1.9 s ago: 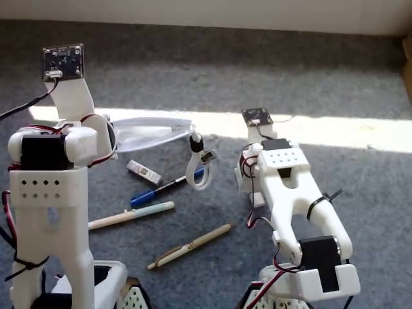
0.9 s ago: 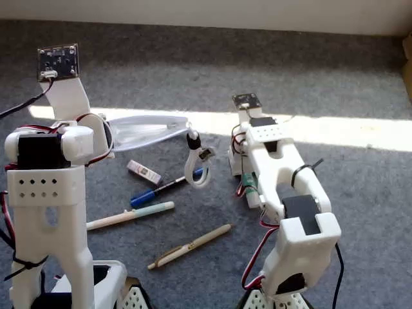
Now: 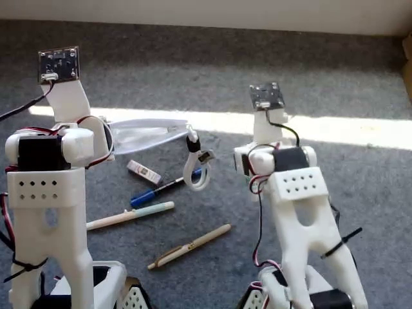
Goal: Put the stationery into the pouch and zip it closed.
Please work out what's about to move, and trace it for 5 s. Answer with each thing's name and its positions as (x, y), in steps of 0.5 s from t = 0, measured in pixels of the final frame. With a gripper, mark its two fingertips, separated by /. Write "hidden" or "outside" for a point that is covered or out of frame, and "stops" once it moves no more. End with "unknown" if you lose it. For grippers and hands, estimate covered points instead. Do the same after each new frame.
white and green glue stick: (253, 181) (230, 153) (209, 148) (192, 136) (173, 118) (153, 109) (140, 121) (143, 125) (145, 131) (152, 128) (145, 134)
right gripper: (245, 171)/(261, 168) (219, 145)/(241, 145) (195, 144)/(221, 141) (178, 129)/(206, 123) (161, 107)/(190, 99) (140, 97)/(167, 87) (124, 113)/(145, 99) (127, 119)/(144, 106) (130, 126)/(146, 114) (138, 124)/(154, 109) (155, 131)/(181, 113)

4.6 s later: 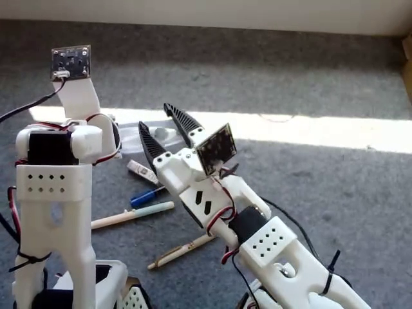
translucent mesh zipper pouch: (151, 137) (141, 135) (129, 131) (114, 127) stops
white and green glue stick: (159, 134) (142, 134) (124, 134) (106, 132) stops
blue capped pen: (169, 187) (169, 187) (169, 187) (169, 187) (169, 187) (169, 187) (169, 187) (169, 186) (172, 182) (180, 176) (190, 174)
left gripper: (113, 144)/(113, 135) (103, 143)/(103, 134) (93, 142)/(91, 133) (79, 142)/(77, 133) stops
right gripper: (140, 122)/(165, 104) (158, 133)/(185, 115) (175, 142)/(204, 126) (185, 147)/(215, 138) (193, 160)/(220, 153) (194, 166)/(218, 166) (195, 167)/(211, 175) (199, 165)/(208, 173) (204, 159)/(210, 166) (211, 153)/(216, 160) (216, 154)/(221, 162)

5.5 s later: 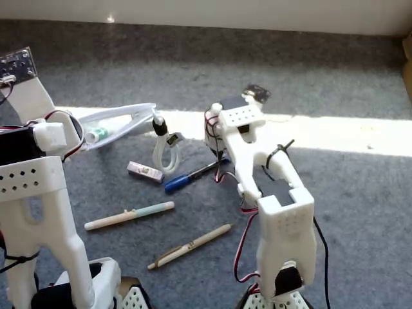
translucent mesh zipper pouch: (112, 127) (120, 127) (127, 127) (135, 127) (153, 122) (171, 117) (173, 116) (171, 115) (170, 116) stops
white and green glue stick: (104, 133) (109, 133) (115, 133) (121, 134) hidden hidden hidden hidden hidden hidden hidden
blue capped pen: (200, 173) (209, 170) (218, 167) (227, 165) (236, 156) (245, 147) (221, 125) (188, 101) (160, 84) (167, 83) hidden
left gripper: (78, 142)/(75, 133) (85, 140)/(83, 131) (92, 139)/(90, 130) (99, 138)/(98, 129) (115, 130)/(115, 121) (131, 121)/(132, 112) (133, 117)/(134, 108) (132, 115)/(133, 106) stops
right gripper: (222, 155)/(226, 164) (227, 146)/(233, 153) (232, 138)/(240, 142) (238, 129)/(247, 132) (246, 121)/(258, 124) (255, 113)/(269, 116) (227, 102)/(241, 99) (187, 87)/(201, 79) (150, 66)/(165, 60) (158, 68)/(172, 62) (164, 79)/(182, 68)

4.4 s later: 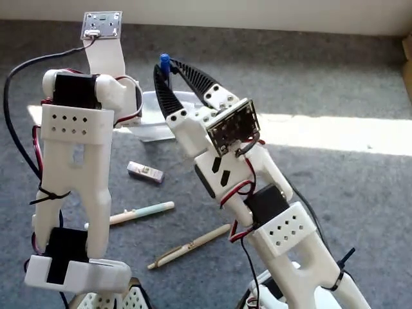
translucent mesh zipper pouch: (170, 116) (168, 116) (166, 115) (126, 113) (75, 113) (58, 116) (40, 119) (29, 121) (28, 122) (28, 122) (59, 112)
blue capped pen: (167, 83) hidden hidden hidden hidden hidden (48, 132) (44, 132) (42, 133) (42, 133) hidden
left gripper: (132, 117)/(133, 108) (130, 116)/(131, 107) (129, 116)/(129, 107) (85, 116)/(83, 107) (40, 121)/(36, 113) (25, 125)/(21, 116) (9, 128)/(6, 120) (2, 131)/(0, 123) (1, 131)/(0, 124) (1, 131)/(0, 124) (28, 123)/(26, 115)
right gripper: (156, 66)/(171, 61) (163, 77)/(180, 67) (169, 88)/(189, 73) (184, 80)/(207, 65) (171, 87)/(192, 75) (156, 120)/(174, 108) (141, 153)/(155, 140) (137, 173)/(149, 159) (139, 179)/(152, 165) (146, 185)/(156, 176) (175, 177)/(186, 170)

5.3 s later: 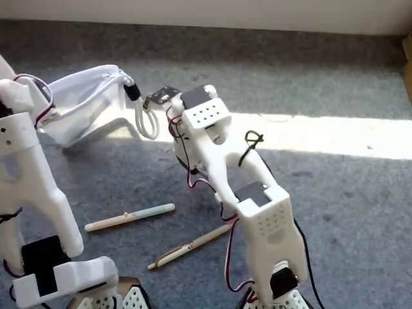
translucent mesh zipper pouch: (81, 106) (107, 105) (133, 104) (144, 108) (145, 109) stops
eraser in pale pink sleeve: (206, 174) (225, 173) (243, 172) (249, 179) (248, 192) (248, 191) (244, 177) (224, 143) (181, 102) (160, 83) (155, 80)
left gripper: (49, 117)/(45, 108) (72, 114)/(69, 105) (96, 111)/(93, 102) (106, 112)/(104, 103) (107, 113)/(105, 104) (107, 113)/(105, 104) (107, 115)/(105, 106) stops
right gripper: (196, 169)/(208, 164) (215, 167)/(227, 163) (233, 166)/(247, 161) (239, 171)/(254, 167) (236, 184)/(255, 180) (238, 183)/(253, 179) (235, 171)/(249, 167) (213, 140)/(230, 135) (168, 99)/(188, 92) (148, 80)/(168, 74) (144, 78)/(165, 73)

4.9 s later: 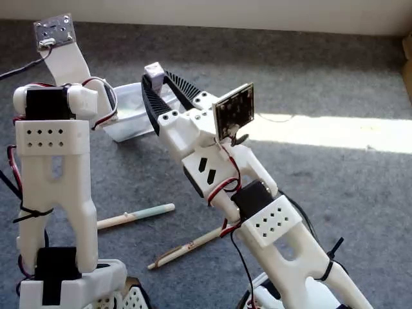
translucent mesh zipper pouch: (145, 111) (149, 111) (147, 111) (119, 103) (99, 101) (96, 101) stops
pastel peach and teal pen: (130, 218) (130, 218) (130, 218) (130, 218) (130, 218) (130, 218) (130, 218) (130, 217) (130, 224) (131, 226) (149, 232)
left gripper: (108, 117)/(106, 108) (112, 117)/(110, 108) (111, 117)/(109, 108) (84, 117)/(81, 108) (68, 117)/(64, 109) stops
right gripper: (144, 76)/(164, 73) (144, 84)/(167, 75) (157, 91)/(185, 79) (165, 110)/(193, 101) (165, 159)/(191, 154) (152, 193)/(176, 196) (147, 205)/(166, 213) (146, 206)/(158, 217) (150, 208)/(157, 218) (152, 208)/(158, 217) (163, 202)/(171, 208)

